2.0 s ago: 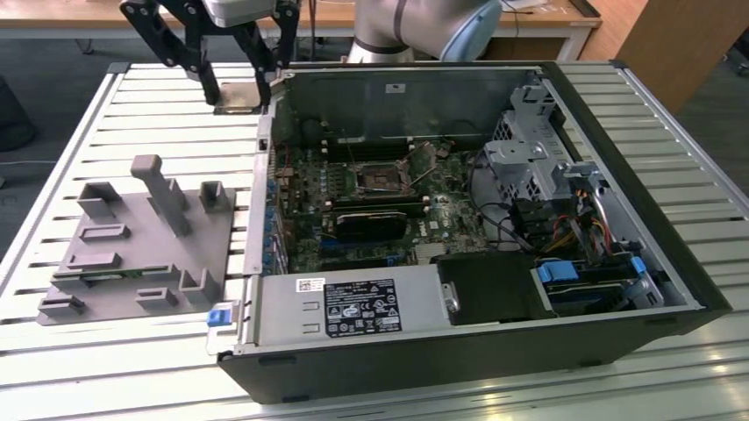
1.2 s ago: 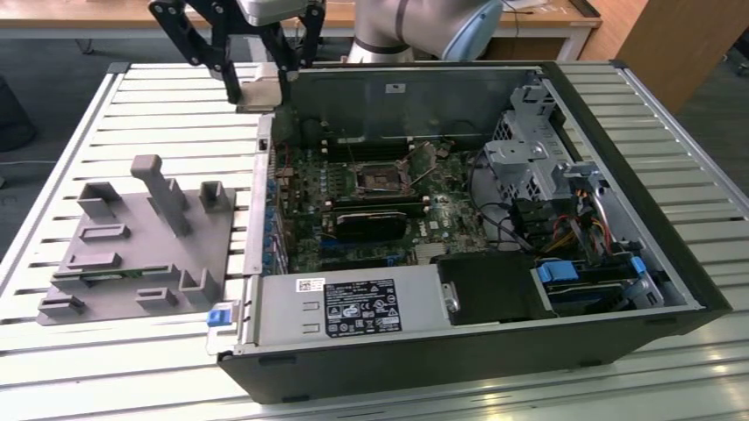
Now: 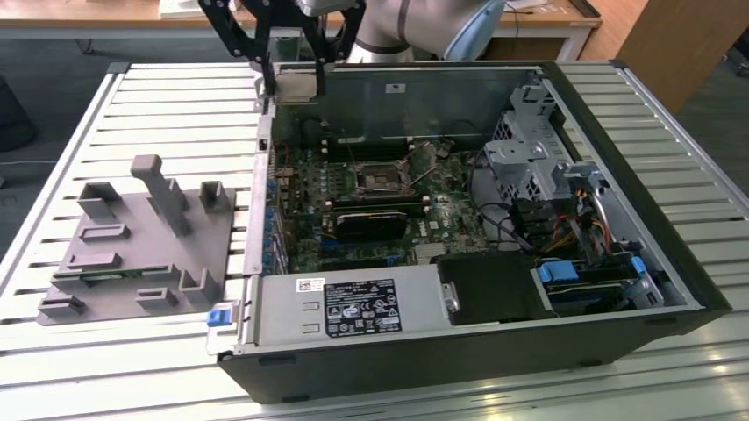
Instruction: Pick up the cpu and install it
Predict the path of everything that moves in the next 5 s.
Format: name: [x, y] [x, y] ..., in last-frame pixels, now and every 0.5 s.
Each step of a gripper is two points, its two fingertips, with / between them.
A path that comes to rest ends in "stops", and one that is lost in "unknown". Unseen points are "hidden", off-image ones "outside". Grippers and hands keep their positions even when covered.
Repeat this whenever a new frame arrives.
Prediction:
square silver CPU: [296, 89] [305, 84] [316, 80] [326, 76] [339, 71] [353, 67] [371, 67] [389, 67] [396, 67] stops
gripper: [319, 100]/[276, 100] [327, 96]/[285, 95] [337, 91]/[296, 91] [347, 87]/[307, 86] [358, 80]/[319, 80] [371, 76]/[333, 76] [387, 76]/[350, 75] [406, 76]/[369, 75] [416, 75]/[380, 75] stops

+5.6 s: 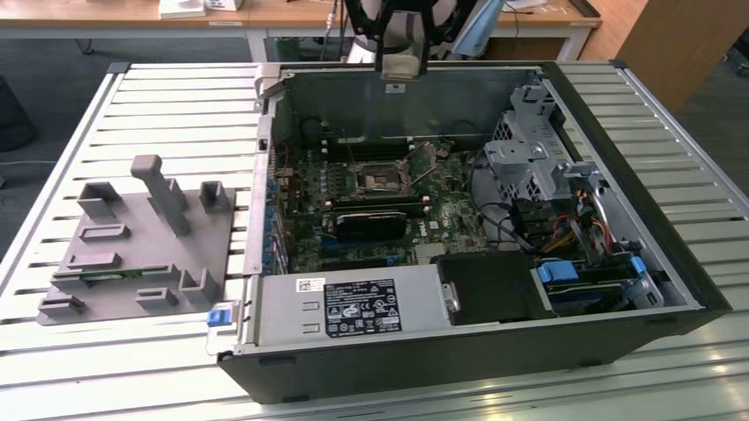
gripper: [418, 78]/[382, 75] [419, 79]/[382, 74] [419, 81]/[383, 74] [419, 82]/[383, 74] [419, 83]/[384, 73] [419, 84]/[385, 73] [418, 85]/[386, 73] [418, 87]/[387, 73] [417, 89]/[388, 74] stops

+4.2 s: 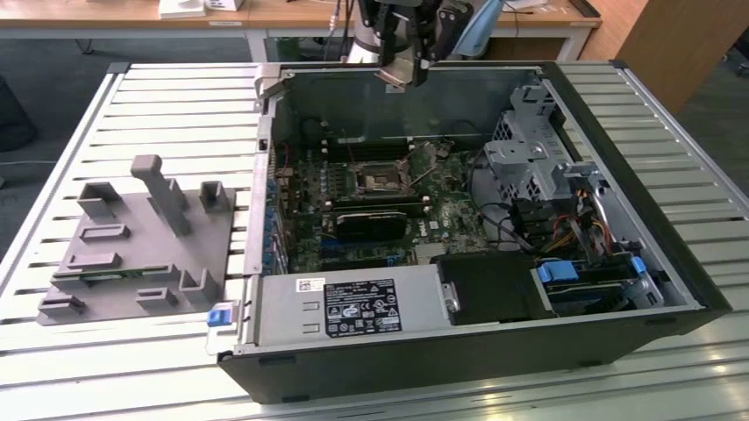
square silver CPU: [400, 72] [400, 75] [400, 77] [400, 78] [400, 80] [400, 81] [400, 82] stops
gripper: [417, 90]/[389, 74] [416, 92]/[390, 75] [415, 94]/[391, 76] [413, 96]/[393, 77] [412, 99]/[394, 79] [410, 101]/[395, 80] [409, 102]/[397, 81] [407, 103]/[398, 82] [406, 104]/[399, 82] stops

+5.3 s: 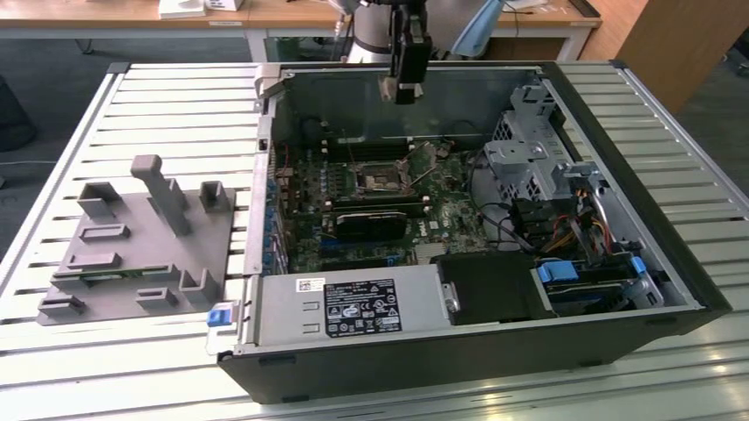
square silver CPU: [400, 89] [399, 94] [398, 99] [396, 104] [395, 109] [394, 113] [394, 116] [394, 118] [393, 121] stops
gripper: [404, 110]/[399, 88] [402, 112]/[398, 91] [402, 116]/[396, 95] [401, 122]/[395, 100] [399, 127]/[393, 106] [397, 132]/[392, 111] [396, 136]/[391, 114] [395, 139]/[390, 118] stops

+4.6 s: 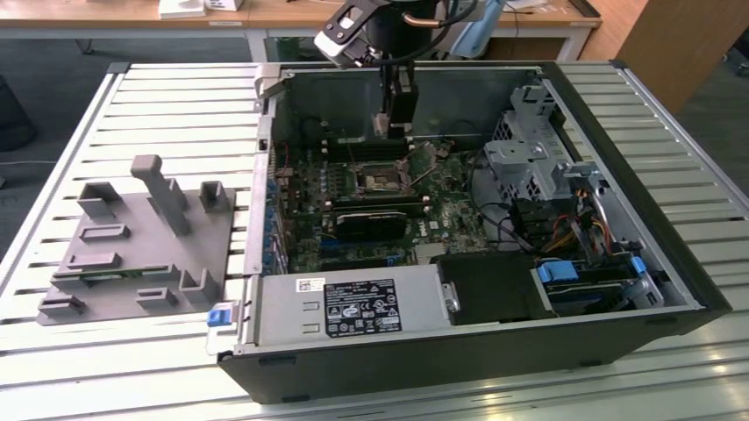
square silver CPU: [393, 123] [393, 125] [393, 127] [393, 128] [392, 129] [392, 130] [392, 133] [391, 135] [391, 138] stops
gripper: [395, 143]/[390, 122] [394, 145]/[390, 124] [394, 146]/[390, 125] [394, 147]/[389, 126] [394, 148]/[389, 127] [394, 149]/[389, 128] [394, 151]/[389, 130] [393, 154]/[389, 133] stops

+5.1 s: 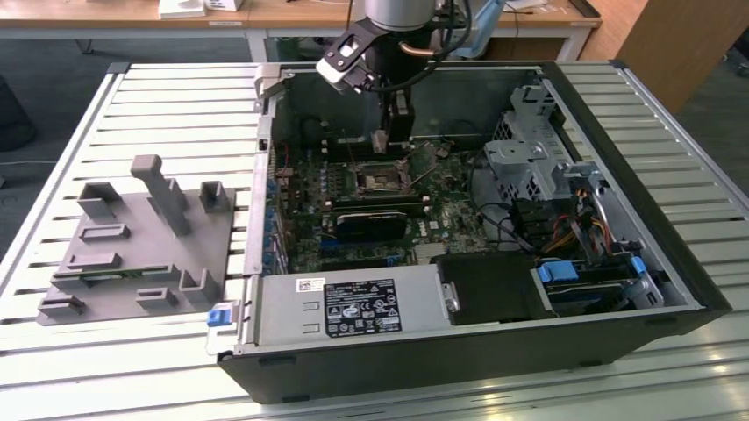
gripper: [392, 159]/[388, 138] [392, 161]/[388, 140] [392, 162]/[388, 141] [392, 164]/[388, 143] [392, 165]/[387, 144] [391, 166]/[387, 145] [391, 169]/[387, 148] [391, 172]/[386, 151] stops

